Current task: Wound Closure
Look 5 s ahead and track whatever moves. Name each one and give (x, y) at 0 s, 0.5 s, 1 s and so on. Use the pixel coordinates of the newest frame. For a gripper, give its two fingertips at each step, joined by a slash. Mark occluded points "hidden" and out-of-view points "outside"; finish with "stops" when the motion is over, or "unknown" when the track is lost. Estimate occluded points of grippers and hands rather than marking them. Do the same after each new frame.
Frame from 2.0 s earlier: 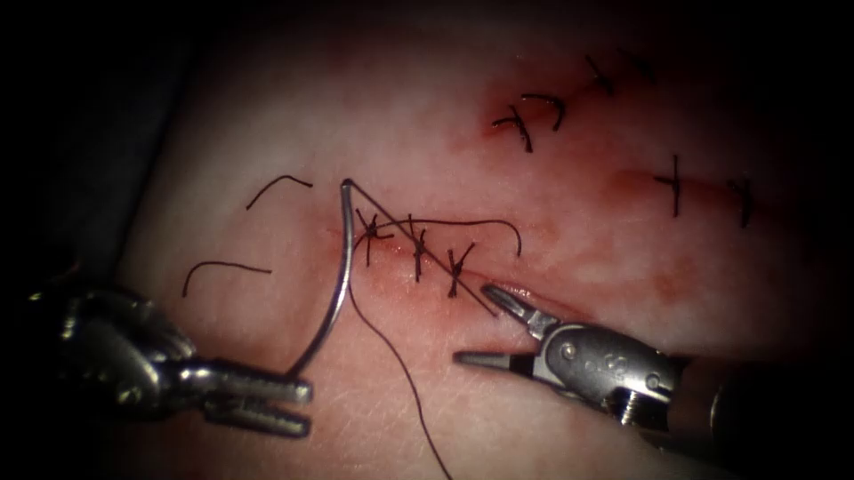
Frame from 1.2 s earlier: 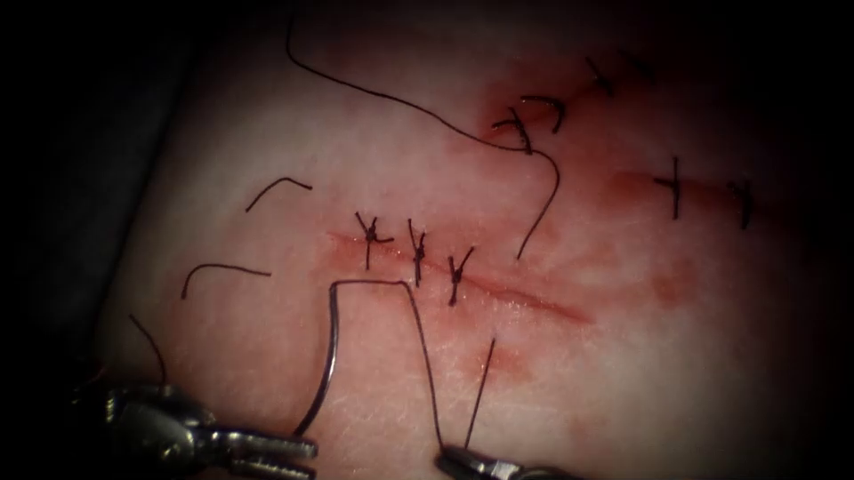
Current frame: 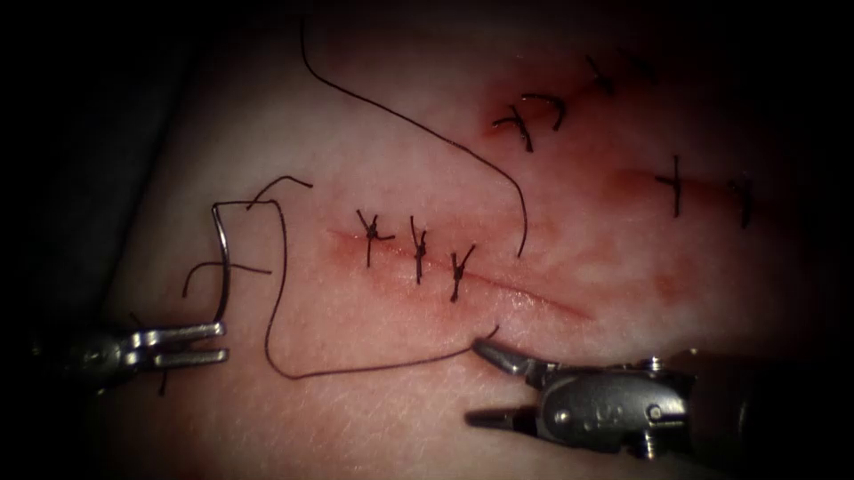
curved metal suture needle: (223, 272) (228, 257) (239, 245) (249, 232) (245, 228) (246, 229) (250, 231) (251, 230) (258, 229) (299, 194) (330, 176)
long black suture thread: (368, 231) (368, 219) (377, 255) (386, 291) (376, 301) (370, 303) (365, 307) (347, 320) (331, 333) (331, 330) (342, 323)
left gripper: (223, 328)/(227, 355) (228, 315)/(232, 341) (239, 301)/(243, 327) (250, 287)/(254, 313) (245, 283)/(249, 310) (246, 284)/(250, 311) (250, 286)/(254, 313) (252, 286)/(256, 313) (260, 284)/(263, 311) (303, 245)/(305, 271) (302, 156)/(310, 214)
right gripper: (475, 344)/(467, 417) (474, 316)/(470, 329) outside outside (470, 429)/(476, 478) (466, 376)/(475, 428) (461, 347)/(468, 385) (451, 410)/(453, 423) (435, 460)/(436, 469) (431, 475)/(431, 478) (450, 471)/(446, 478)

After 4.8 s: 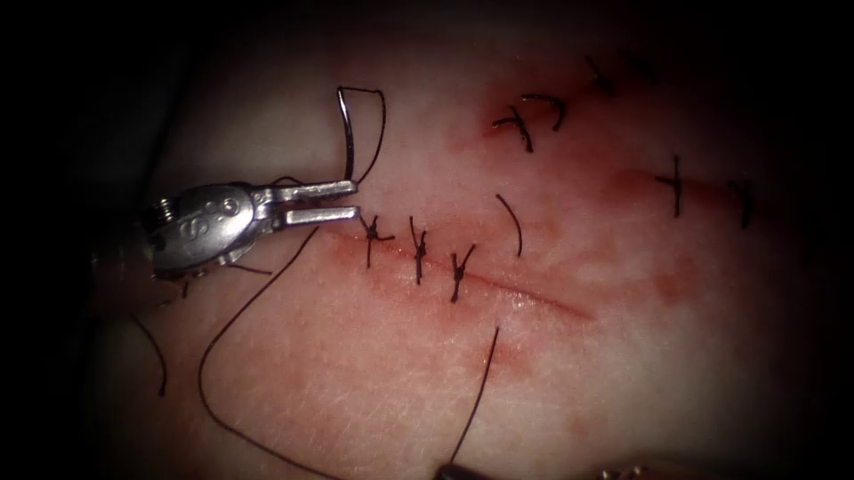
curved metal suture needle: (348, 144) (302, 224) stops
long black suture thread: (336, 324) (350, 321) (350, 321) (350, 321) (352, 315) (367, 285) (397, 262) (420, 223) (414, 223) (418, 221) (421, 218)
left gripper: (356, 187)/(359, 212) (220, 109)/(236, 216) (191, 287)/(171, 381) (236, 376)/(209, 438) (246, 374)/(223, 414) (261, 328)/(259, 342) (330, 271)/(329, 288) (408, 217)/(409, 231) (432, 279)/(435, 291) (446, 253)/(447, 266) (459, 227)/(459, 240)
right gripper: (442, 469)/(439, 478) (462, 473)/(456, 478) (518, 456)/(506, 478) (512, 448)/(500, 478) (511, 442)/(502, 478) (500, 390)/(498, 446) (454, 296)/(452, 310) (416, 283)/(413, 297) (428, 231)/(421, 248) (424, 260)/(425, 294) (421, 288)/(430, 340)

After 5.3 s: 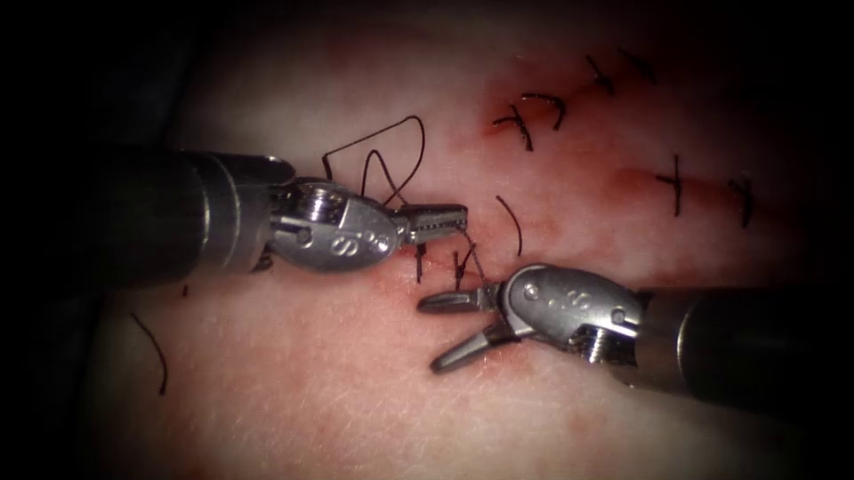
long black suture thread: (423, 216) (431, 223) (434, 233) (443, 234) (454, 227) (454, 217) (454, 210) (454, 207) (446, 204) (450, 187) (460, 174)
left gripper: (467, 212)/(466, 225) (484, 256)/(482, 268) (477, 292)/(476, 303) (488, 291)/(489, 302) (518, 271)/(519, 283) (525, 255)/(527, 266) (524, 235)/(525, 246) (508, 210)/(509, 222) (499, 139)/(499, 150) (514, 67)/(514, 78) (531, 21)/(531, 32)
right gripper: (419, 305)/(432, 368) (438, 279)/(429, 323) (459, 261)/(434, 305) (491, 236)/(454, 286) (521, 206)/(479, 254) (520, 185)/(477, 225) (517, 185)/(480, 215) (511, 218)/(490, 234) (496, 268)/(485, 276) (493, 322)/(480, 330) (486, 364)/(472, 371)

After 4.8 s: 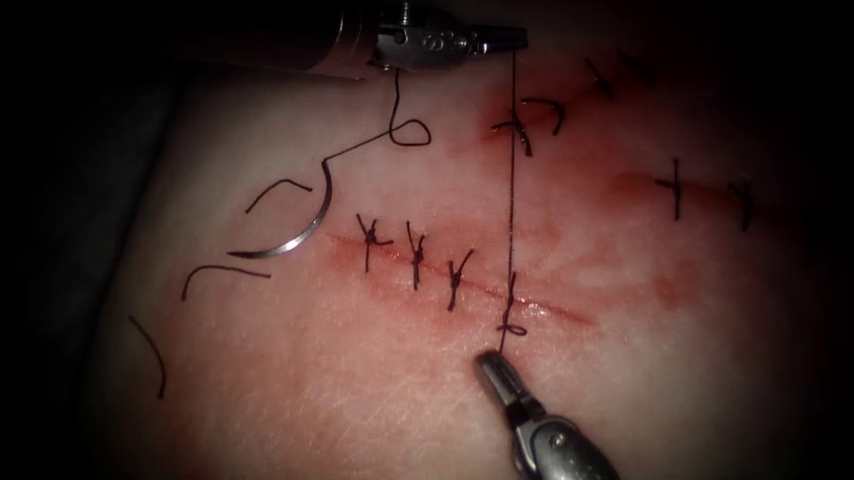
long black suture thread: (456, 175) (464, 173) (468, 174) (460, 198) (456, 225) (440, 235) (444, 240) (447, 243) (444, 253) stops
left gripper: (526, 35)/(526, 45) (539, 6)/(539, 16) (540, 6)/(541, 12) (498, 55)/(497, 66) (455, 167)/(453, 179) (430, 261)/(428, 275) (450, 283)/(448, 295) (478, 296)/(475, 308) (475, 288)/(472, 301) (464, 300)/(462, 313) (454, 312)/(451, 325)
right gripper: (494, 352)/(480, 359) (479, 377)/(464, 385) (474, 390)/(459, 397) (458, 418)/(432, 437) (472, 392)/(422, 444) (490, 304)/(479, 315) (474, 292)/(468, 304) (450, 304)/(448, 317) (456, 369)/(464, 383) (461, 377)/(469, 390) (465, 384)/(473, 397)

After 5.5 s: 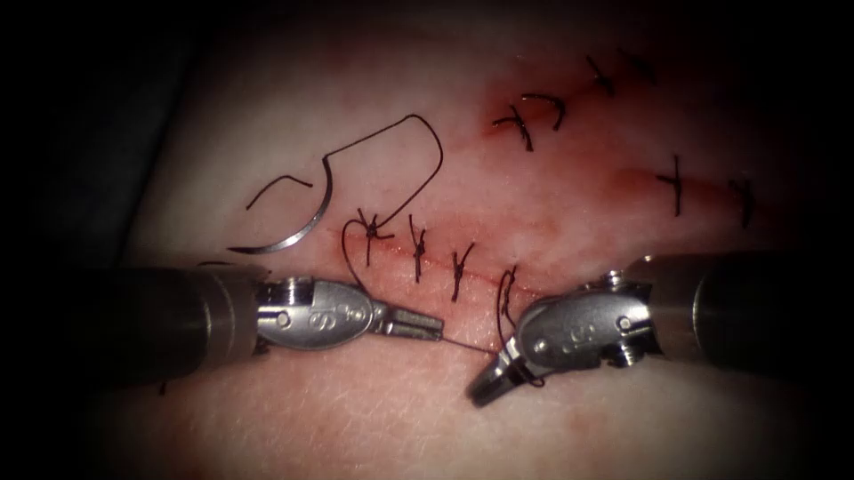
curved metal suture needle: (300, 224) (300, 224) (298, 226) (286, 236) (272, 238) (259, 239) stops
long black suture thread: (435, 256) (423, 257) (411, 290) (405, 324) (407, 326) (410, 327) (419, 310) (419, 279) (414, 252) (416, 234) (437, 227)
left gripper: (443, 324)/(440, 337) (426, 376)/(423, 390) (378, 449)/(375, 460) (360, 478)/(356, 478) outside outside (412, 455)/(407, 459) (430, 394)/(425, 408) (435, 324)/(430, 344) (437, 247)/(433, 265) (475, 216)/(471, 232)
right gripper: (470, 392)/(478, 404) (488, 325)/(496, 339) (511, 287)/(517, 302) (515, 238)/(522, 251) (516, 220)/(520, 234) (516, 203)/(519, 218) (504, 181)/(513, 242) (483, 199)/(486, 232) (454, 229)/(454, 243) (433, 282)/(434, 296) (430, 308)/(431, 324)

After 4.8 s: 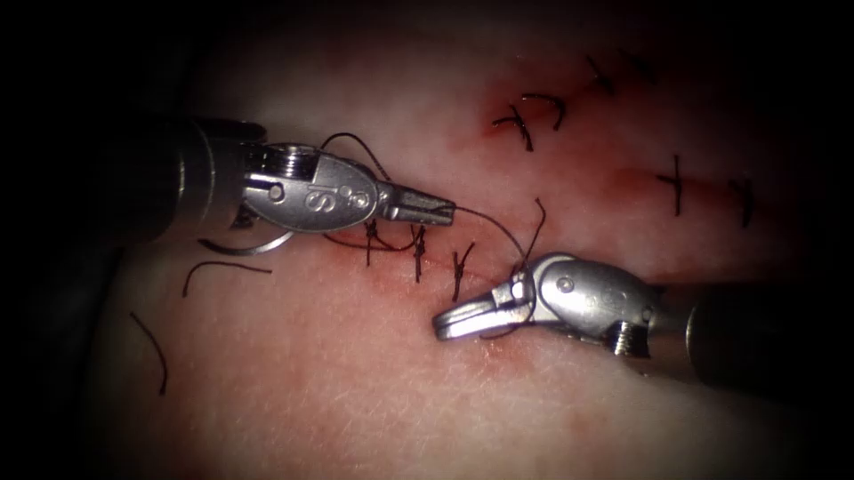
long black suture thread: (428, 224) (443, 227) (446, 229) (450, 237) (456, 241) (465, 240) (464, 242) (460, 245) (452, 237) (442, 223) (431, 209)
left gripper: (455, 207)/(451, 223) (489, 230)/(485, 245) (499, 253)/(495, 266) (506, 274)/(503, 288) (514, 286)/(512, 301) (531, 285)/(528, 299) (534, 289)/(530, 303) (529, 294)/(526, 308) (526, 249)/(524, 263) (524, 173)/(522, 186) (522, 97)/(521, 109)
right gripper: (435, 321)/(439, 336) (434, 285)/(433, 300) (463, 247)/(453, 262) (506, 215)/(480, 233) (552, 199)/(504, 225) (569, 214)/(527, 233) (560, 220)/(519, 236) (544, 210)/(503, 227) (533, 217)/(498, 233) (520, 239)/(494, 252) (506, 261)/(490, 271)

